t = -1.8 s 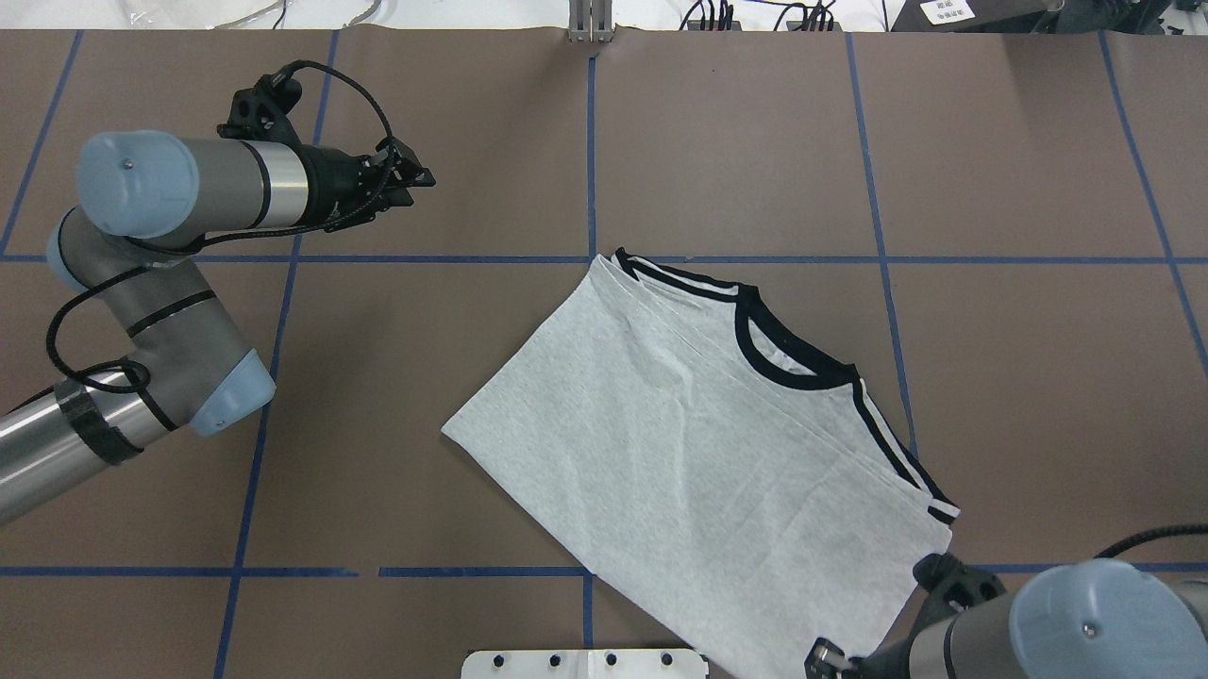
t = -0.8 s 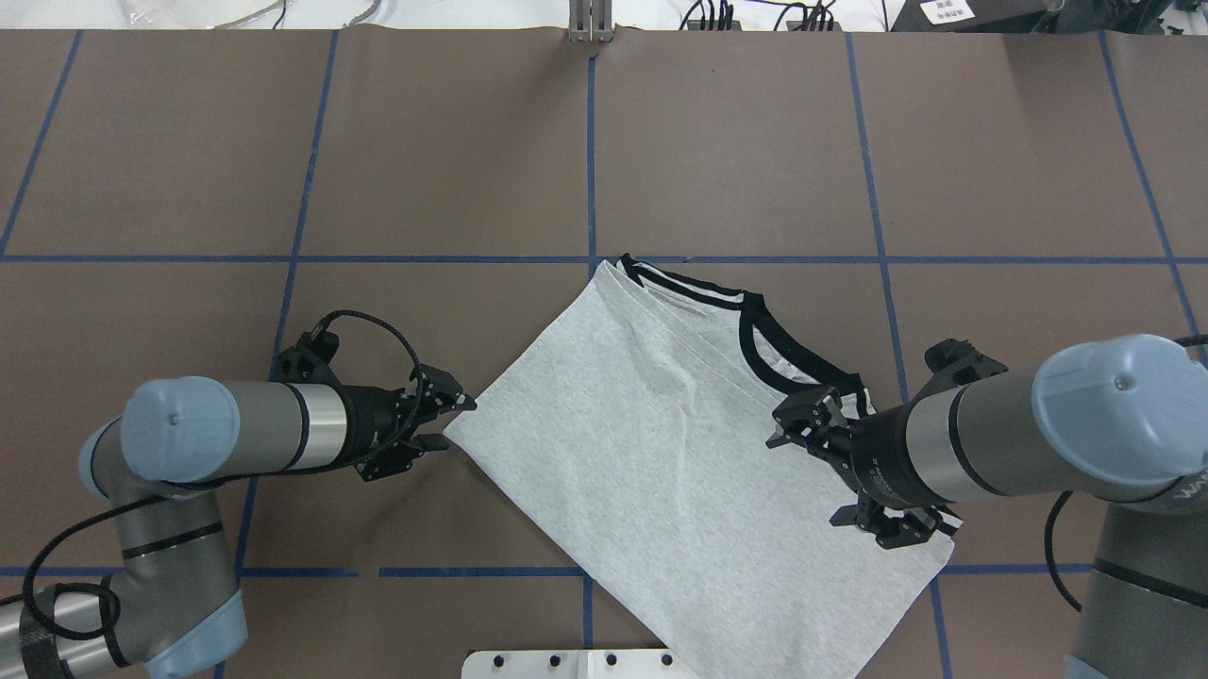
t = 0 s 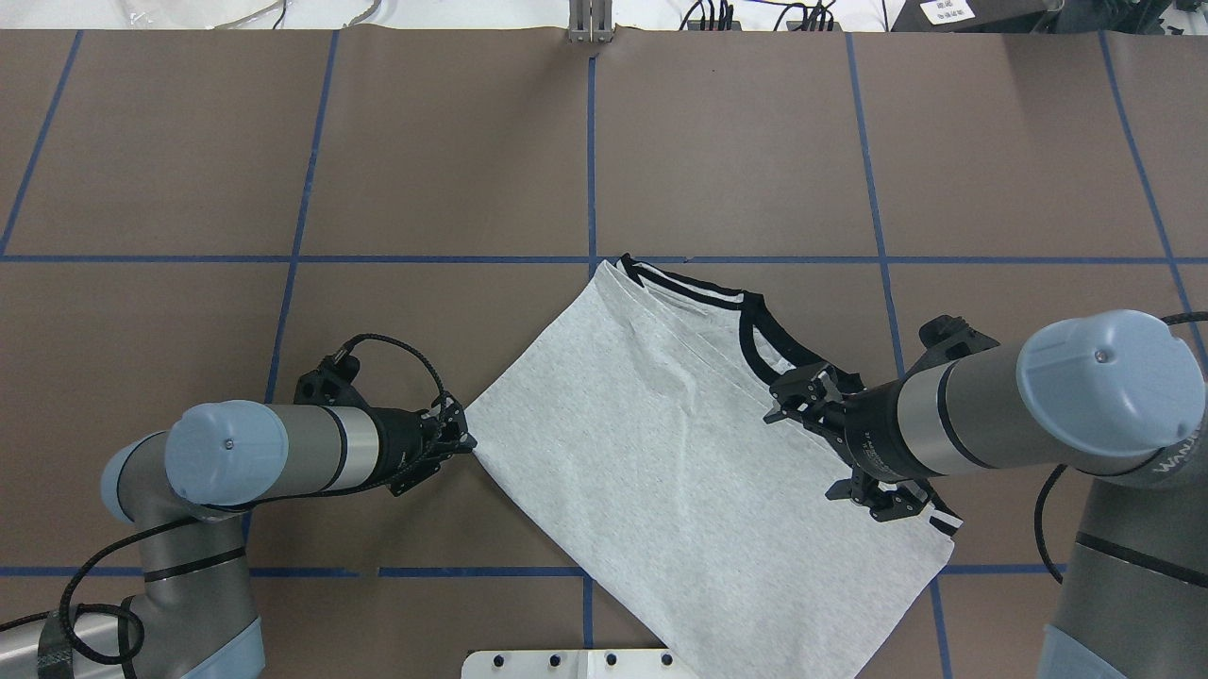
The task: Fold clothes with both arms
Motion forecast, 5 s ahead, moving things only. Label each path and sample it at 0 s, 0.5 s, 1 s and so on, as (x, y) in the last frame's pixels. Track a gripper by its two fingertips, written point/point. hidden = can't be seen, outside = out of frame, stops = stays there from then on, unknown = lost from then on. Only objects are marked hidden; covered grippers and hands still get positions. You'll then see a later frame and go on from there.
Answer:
grey T-shirt with black trim: (708, 466) (670, 426) (631, 387) (611, 363) stops
robot's left gripper: (467, 449)/(477, 435) (464, 425)/(465, 425) (456, 271)/(456, 270) (486, 157)/(492, 150) (478, 160)/(503, 134) (472, 166)/(498, 140) (473, 167)/(499, 141) (472, 169)/(497, 143) (469, 171)/(494, 145) (468, 171)/(493, 146) (467, 181)/(492, 155)
robot's right gripper: (772, 419)/(829, 488) (764, 414)/(821, 483) (760, 413)/(816, 481) (748, 409)/(803, 477) (713, 454)/(768, 514) (702, 510)/(753, 566) (700, 517)/(750, 573) (688, 512)/(726, 557) (719, 523)/(724, 529) stops

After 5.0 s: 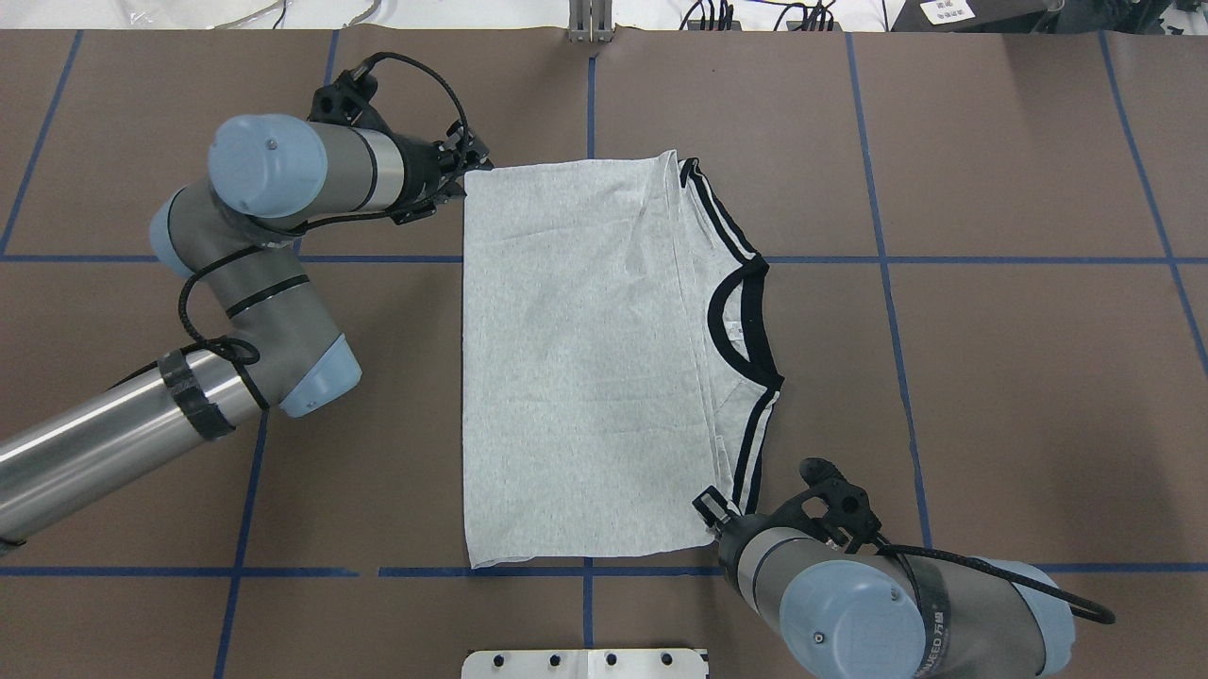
grey T-shirt with black trim: (611, 360) (611, 360) (611, 360) (611, 360) (611, 360) (611, 362) (616, 376) (623, 402) (627, 393) (627, 339) (621, 322)
robot's left gripper: (465, 187)/(490, 161) (449, 313)/(471, 284) (461, 491)/(484, 460) (464, 561)/(488, 530) (472, 554)/(482, 541) (479, 548)/(480, 547) (470, 551)/(470, 550) (486, 555)/(487, 554) (492, 529)/(493, 528) (494, 343)/(495, 342) (477, 251)/(477, 250)
robot's right gripper: (718, 523)/(720, 526) (717, 523)/(720, 527) (717, 524)/(719, 528) (717, 528)/(720, 531) (716, 528)/(719, 531) (717, 527)/(719, 530) (728, 530)/(731, 533) (750, 548)/(752, 552) (763, 493)/(766, 497) (731, 323)/(733, 327) (716, 233)/(719, 236)

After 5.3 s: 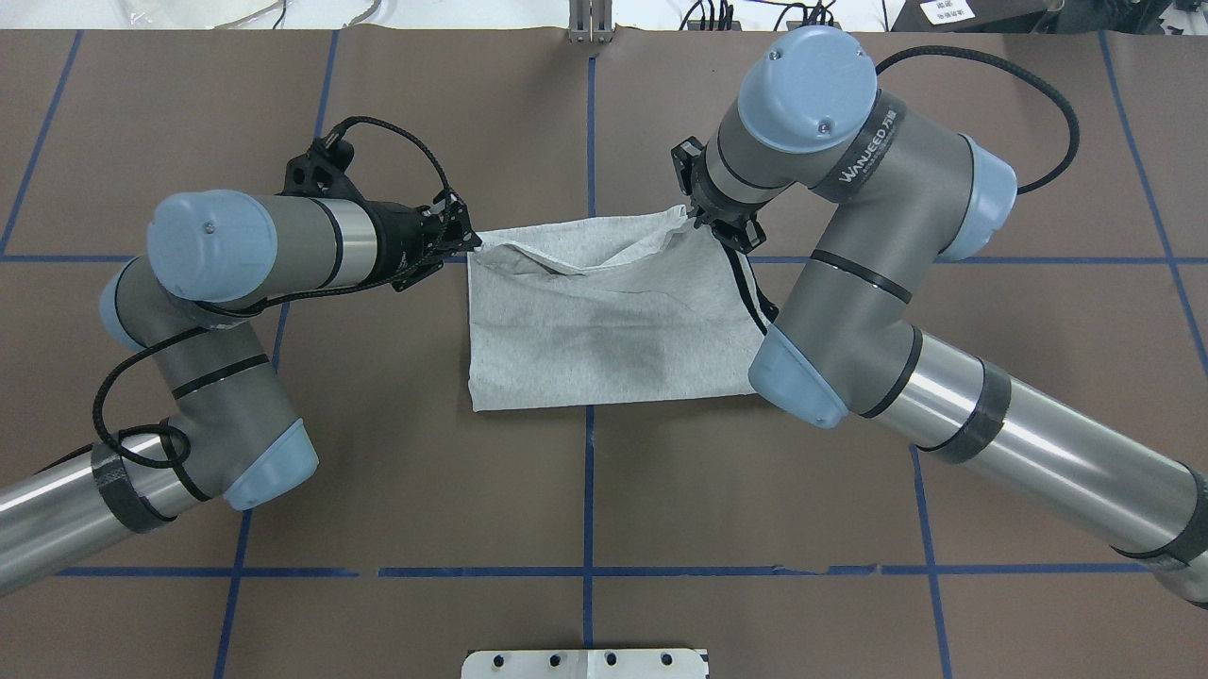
robot's left gripper: (475, 240)/(476, 240) (477, 233)/(478, 232) (466, 217)/(467, 216) (431, 201)/(464, 166) (388, 184)/(436, 150) (241, 158)/(297, 149) (11, 107)/(72, 129) outside outside outside outside
robot's right gripper: (698, 218)/(701, 221) (689, 215)/(691, 218) (691, 189)/(696, 195) (715, 105)/(749, 139) (771, 74)/(823, 117) (933, 88)/(996, 113) (1114, 86)/(1187, 87) outside outside outside outside

